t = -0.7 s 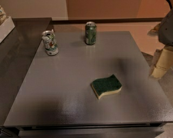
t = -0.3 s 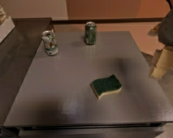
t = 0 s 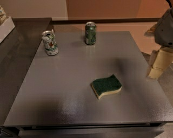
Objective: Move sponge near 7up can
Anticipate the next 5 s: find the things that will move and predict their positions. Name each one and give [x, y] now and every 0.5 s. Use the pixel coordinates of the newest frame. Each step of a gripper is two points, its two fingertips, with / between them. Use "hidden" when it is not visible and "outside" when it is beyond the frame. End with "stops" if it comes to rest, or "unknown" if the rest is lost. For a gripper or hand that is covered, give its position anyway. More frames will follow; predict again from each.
green and yellow sponge: [106, 87] [106, 87] [106, 87] [106, 87] [106, 87] [106, 87] [106, 87] [102, 83] [94, 73] [86, 65] [78, 61]
robot gripper: [151, 80]/[145, 34] [137, 85]/[130, 40] [130, 92]/[120, 48] [126, 100]/[114, 57] [122, 108]/[108, 66] [116, 108]/[105, 71] [111, 101]/[104, 75] [106, 91]/[101, 74] [97, 81]/[95, 66] [89, 73]/[88, 59] [80, 68]/[80, 55]

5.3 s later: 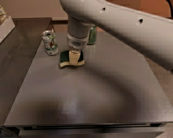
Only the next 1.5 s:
green and yellow sponge: [72, 58] [70, 57] [69, 56] [68, 56]
robot gripper: [74, 65]/[75, 52] [72, 64]/[73, 51] [70, 63]/[71, 50] [69, 62]/[70, 50]

